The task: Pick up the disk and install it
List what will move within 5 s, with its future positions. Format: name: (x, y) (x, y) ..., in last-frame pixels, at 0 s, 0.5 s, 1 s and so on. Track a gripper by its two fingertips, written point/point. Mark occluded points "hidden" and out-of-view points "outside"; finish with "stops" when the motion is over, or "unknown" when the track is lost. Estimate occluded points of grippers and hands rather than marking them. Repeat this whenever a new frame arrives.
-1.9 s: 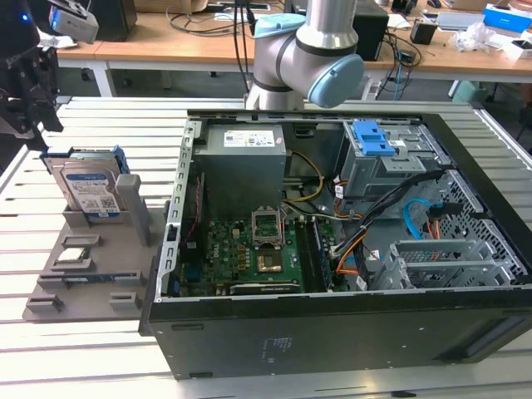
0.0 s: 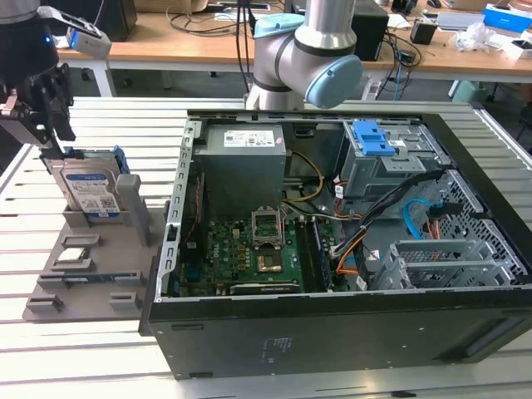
black robot gripper: (55, 158)/(68, 139) (59, 163)/(72, 144) (64, 169)/(76, 150) (68, 174)/(80, 155) (72, 180)/(83, 161) (75, 184)/(85, 165) (79, 185)/(89, 166) (79, 185)/(89, 166) (80, 184)/(88, 168) stops

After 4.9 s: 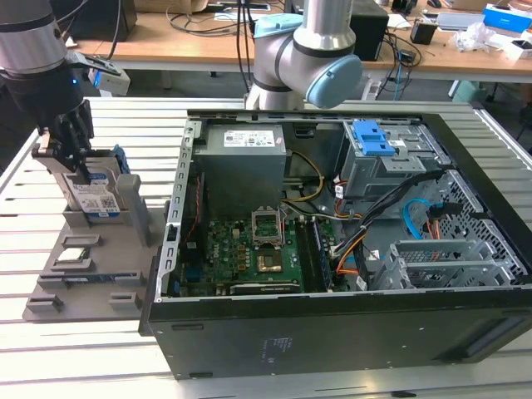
hard disk in blue caddy: (91, 186) (91, 186) (91, 183) (89, 178) (87, 174) (86, 170) (84, 165) (82, 161) (81, 155) (79, 151) (77, 147)
black robot gripper: (81, 183)/(86, 171) (81, 183)/(86, 171) (80, 180)/(85, 168) (78, 175)/(83, 164) (76, 170)/(81, 159) (74, 166)/(79, 154) (72, 162)/(77, 149) (70, 157)/(76, 144) (67, 150)/(73, 138) (65, 146)/(71, 133) (63, 141)/(70, 128)

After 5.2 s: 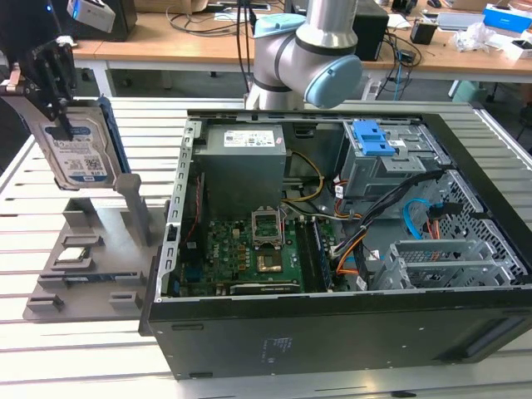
hard disk in blue caddy: (76, 145) (73, 136) (71, 129) (68, 123) (64, 111) (60, 100) (56, 91) (53, 82) (50, 74) (47, 65) (44, 56)
black robot gripper: (62, 139)/(69, 126) (58, 129)/(65, 117) (54, 121)/(61, 108) (51, 113)/(58, 101) (46, 101)/(53, 88) (41, 90)/(49, 77) (37, 80)/(45, 67) (33, 71)/(41, 58) (29, 62)/(37, 49) (24, 51)/(33, 38) (19, 40)/(29, 28)

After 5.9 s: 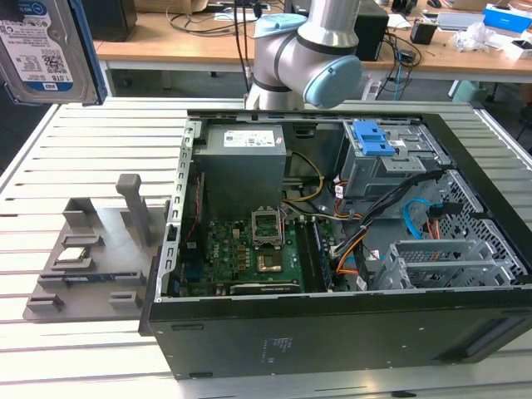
hard disk in blue caddy: (38, 39) (35, 31) (33, 26) (34, 23) (38, 23) (47, 23) (54, 23) (59, 23) (64, 23) (75, 23) (90, 23)
black robot gripper: (11, 20)/(21, 8) (7, 12)/(17, 1) (5, 6)/(15, 0) (5, 3)/(16, 0) (9, 3)/(19, 0) (20, 3)/(30, 0) (30, 3)/(39, 0) (36, 3)/(45, 0) (42, 4)/(50, 0) (54, 4)/(62, 0) (70, 5)/(77, 0)

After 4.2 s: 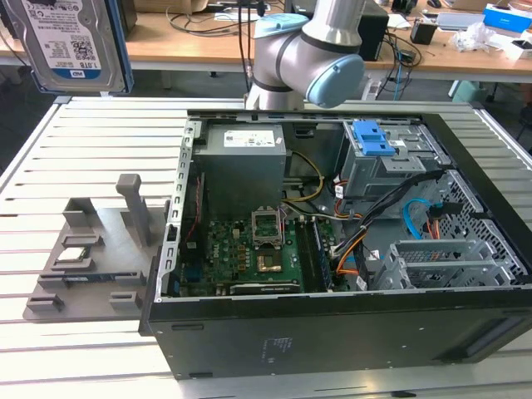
hard disk in blue caddy: (66, 23) (81, 23) (96, 23) (111, 23) (126, 23) (141, 23) (156, 23) (171, 23) (185, 23) (202, 23) (220, 23)
black robot gripper: (44, 4)/(52, 0) (60, 5)/(68, 0) (76, 5)/(83, 0) (92, 6)/(99, 0) (108, 6)/(114, 0) (124, 7)/(130, 0) (141, 7)/(145, 0) (157, 8)/(161, 0) (173, 8)/(177, 0) (191, 9)/(194, 0) (210, 10)/(213, 0)

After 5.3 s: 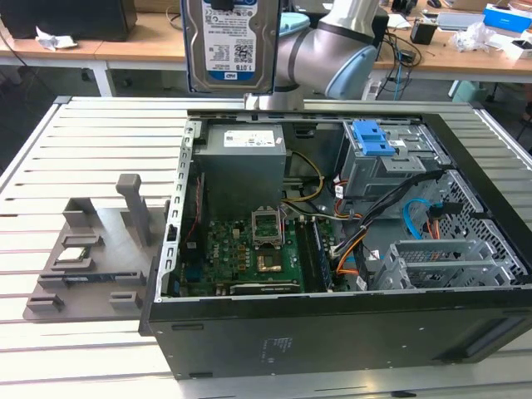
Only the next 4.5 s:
hard disk in blue caddy: (231, 23) (244, 23) (258, 23) (271, 23) (280, 23) (281, 25) (282, 29) (281, 35) (281, 41) (280, 44)
black robot gripper: (222, 10)/(224, 0) (236, 10)/(237, 0) (251, 11)/(252, 0) (264, 11)/(265, 0) (275, 12)/(275, 0) (276, 12)/(276, 1) (277, 16)/(277, 4) (277, 22)/(277, 10) (277, 28)/(277, 16) (276, 32)/(276, 20)

